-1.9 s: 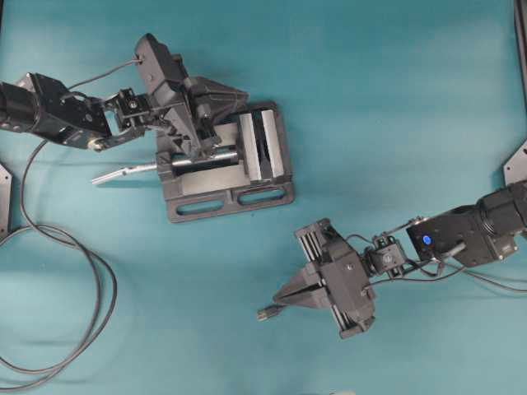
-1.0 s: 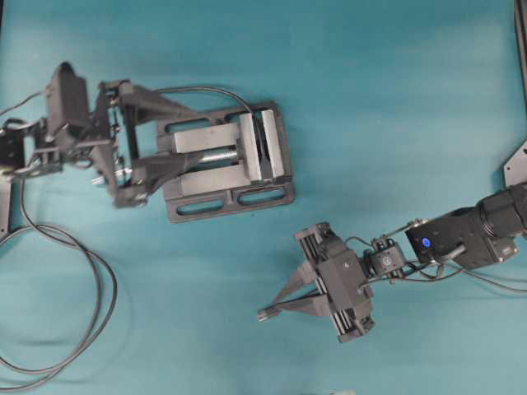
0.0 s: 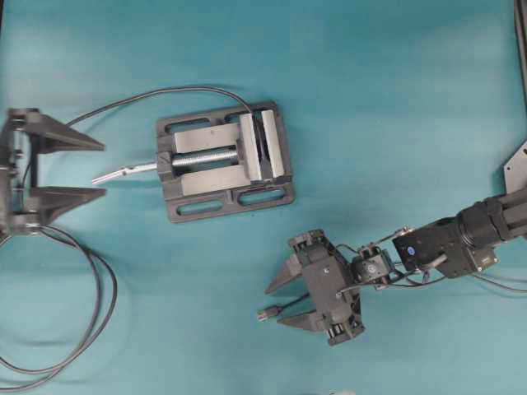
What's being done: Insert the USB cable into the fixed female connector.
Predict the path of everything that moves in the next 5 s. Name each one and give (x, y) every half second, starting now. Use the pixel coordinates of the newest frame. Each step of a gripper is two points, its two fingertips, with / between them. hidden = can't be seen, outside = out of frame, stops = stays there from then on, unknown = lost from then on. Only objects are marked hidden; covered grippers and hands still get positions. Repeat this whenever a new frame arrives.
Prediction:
black USB cable plug: (269, 312) (269, 312) (269, 312) (269, 311) (268, 310) (268, 310) (267, 310) (266, 307) (267, 266) (269, 235) (279, 222)
robot's left gripper: (106, 141)/(108, 198) (80, 150)/(80, 205) (79, 152)/(79, 206) (79, 152)/(79, 206) stops
robot's right gripper: (280, 330)/(264, 292) (285, 331)/(270, 294) (284, 335)/(274, 304) (290, 335)/(280, 307) (288, 328)/(283, 314) (287, 330)/(283, 316) (283, 328)/(280, 314) (275, 310)/(275, 296) (269, 273)/(274, 259) (271, 240)/(281, 230) (279, 228)/(292, 220)

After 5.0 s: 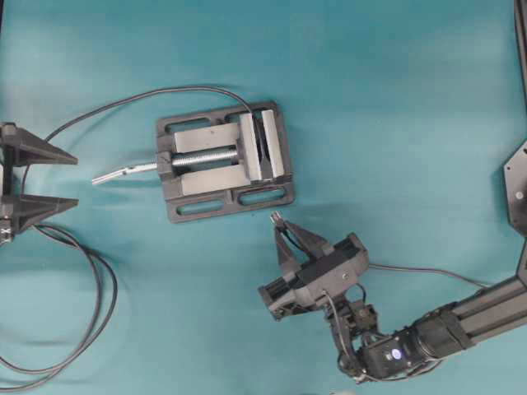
black USB cable plug: (279, 222) (276, 214) (273, 206) (272, 200) (271, 197) (271, 194) (270, 190) stops
robot's right gripper: (279, 227)/(291, 220) (274, 217)/(288, 212) (271, 208)/(285, 204) (269, 204)/(284, 200) (270, 201)/(285, 198) (269, 198)/(284, 195) (269, 193)/(284, 190) (266, 192)/(280, 189) (263, 190)/(278, 188) (260, 186)/(274, 184) (259, 182)/(274, 180)

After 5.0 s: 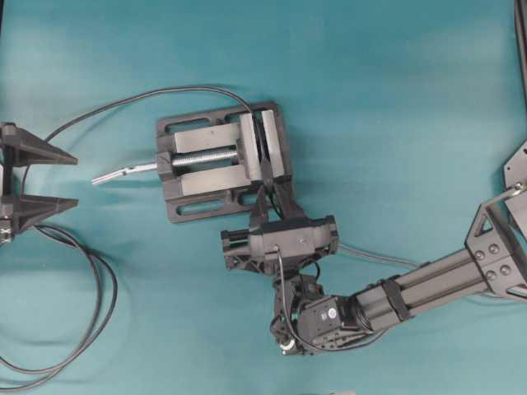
robot's right gripper: (259, 182)/(274, 180) (258, 176)/(273, 174) (255, 174)/(269, 172) (255, 173)/(270, 171) (253, 174)/(268, 172) (252, 175)/(266, 172) (248, 176)/(269, 172) (250, 185)/(271, 180) (251, 193)/(273, 188) (252, 209)/(273, 202) (250, 209)/(284, 196)

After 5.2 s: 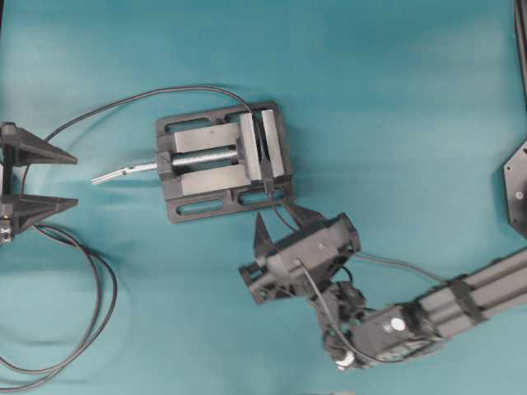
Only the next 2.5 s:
robot's right gripper: (255, 214)/(289, 197) (295, 219)/(321, 193) (356, 178)/(374, 146) (385, 118)/(399, 86) (432, 142)/(437, 119) (433, 155)/(437, 130)

